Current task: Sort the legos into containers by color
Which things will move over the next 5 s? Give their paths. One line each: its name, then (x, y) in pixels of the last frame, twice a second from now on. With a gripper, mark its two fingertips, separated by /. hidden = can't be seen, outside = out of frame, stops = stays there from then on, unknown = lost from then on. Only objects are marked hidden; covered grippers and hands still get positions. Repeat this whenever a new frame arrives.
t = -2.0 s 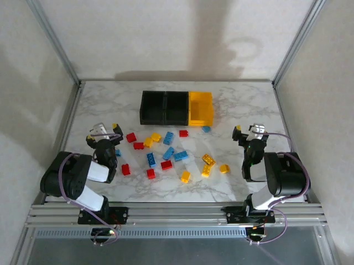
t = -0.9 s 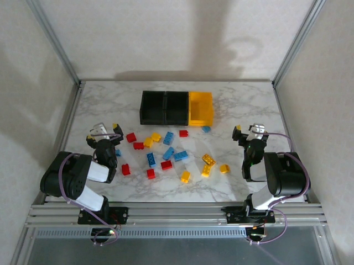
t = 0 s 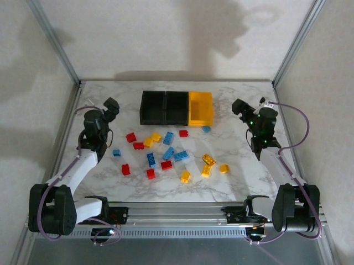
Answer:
long yellow lego brick: (209, 160) (209, 160) (209, 160) (209, 160) (210, 160) hidden (200, 110) (198, 112) stops
robot's left gripper: (96, 112)/(109, 100) (124, 126)/(136, 119) (136, 142)/(149, 136) (138, 147)/(152, 141) (139, 148)/(152, 142) (139, 146)/(153, 140) (138, 143)/(152, 136) (138, 144)/(152, 137) (139, 143)/(153, 136) (139, 140)/(153, 133) (141, 138)/(154, 132)
robot's right gripper: (238, 101)/(251, 109) (215, 124)/(227, 129) (206, 150)/(219, 153) (201, 159)/(213, 159) (207, 158)/(213, 158) (200, 131)/(206, 131) (199, 107)/(204, 108) (198, 109)/(203, 110) (196, 109)/(204, 110) (200, 101)/(208, 103) (205, 113)/(213, 115)

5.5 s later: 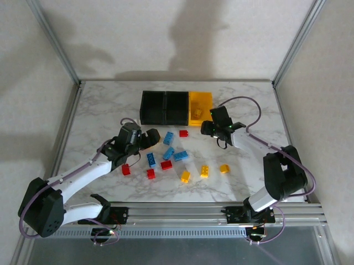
robot's right gripper: (205, 128)/(217, 130) (201, 130)/(215, 130) (202, 129)/(212, 128) (203, 131)/(210, 131) (207, 131)/(214, 130) (209, 129)/(216, 128) (207, 132)/(217, 132) (204, 129)/(213, 128) (205, 129)/(212, 129) (206, 131)/(215, 131) (204, 122)/(214, 122)

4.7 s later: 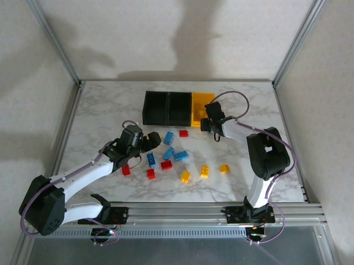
robot's right gripper: (205, 125)/(215, 125) (203, 122)/(216, 122) (203, 126)/(215, 126) (204, 131)/(212, 131) (206, 134)/(212, 134) (206, 139)/(212, 138) (196, 128)/(202, 128) (183, 118)/(188, 117) (183, 121)/(189, 121) (187, 126)/(192, 126) (198, 143)/(204, 143)

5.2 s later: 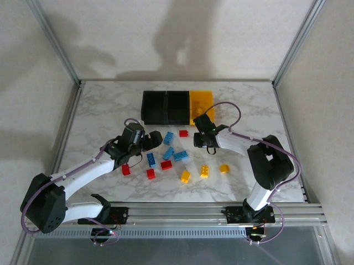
robot's left gripper: (146, 142)/(159, 137) (145, 142)/(159, 136) (145, 141)/(159, 136) (144, 141)/(158, 135) (140, 137)/(153, 131) (139, 138)/(152, 132) (138, 140)/(152, 134) (138, 142)/(151, 136) (142, 134)/(156, 131) (147, 130)/(161, 131) (148, 133)/(162, 135)
robot's right gripper: (198, 142)/(205, 142) (197, 142)/(205, 142) (198, 143)/(203, 143) (189, 120)/(195, 121) (180, 113)/(185, 113) (174, 109)/(179, 109) (171, 111)/(179, 111) (174, 111)/(182, 111) (192, 134)/(201, 134) (198, 135)/(207, 135) (199, 136)/(209, 136)

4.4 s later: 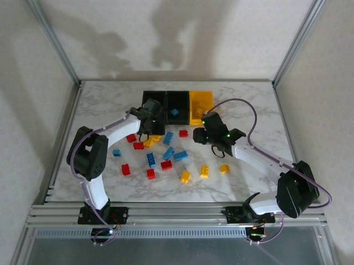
small yellow lego brick: (156, 137) (156, 137) (154, 137) (154, 123) (161, 113) (164, 107) hidden hidden (203, 115) stops
robot's left gripper: (146, 131)/(161, 131) (147, 133)/(161, 134) (151, 135)/(160, 136) (151, 121)/(158, 121) (152, 104)/(160, 103) (177, 101)/(184, 100) (207, 104)/(214, 104) (204, 105)/(212, 104) (201, 107)/(212, 106) (199, 104)/(211, 104) (171, 122)/(184, 122)
robot's right gripper: (197, 134)/(206, 135) (199, 136)/(209, 136) (200, 138)/(209, 139) (200, 137)/(209, 137) (205, 132)/(214, 133) (214, 134)/(223, 138) (216, 141)/(225, 145) (220, 143)/(229, 146) (221, 143)/(230, 147) (219, 140)/(229, 143) (212, 137)/(222, 139)

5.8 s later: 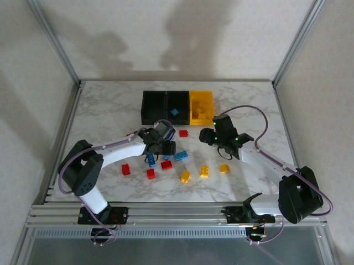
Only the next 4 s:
long blue lego brick: (169, 153) (169, 153) (169, 153) (169, 153) (169, 152) (173, 139) (178, 118) (181, 112) (184, 114)
robot's left gripper: (160, 148)/(172, 149) (165, 149)/(172, 150) (165, 149)/(173, 150) (165, 149)/(174, 151) (167, 151)/(172, 152) (172, 134)/(175, 134) (180, 108)/(183, 107) (181, 109)/(184, 109) (177, 109)/(186, 110)

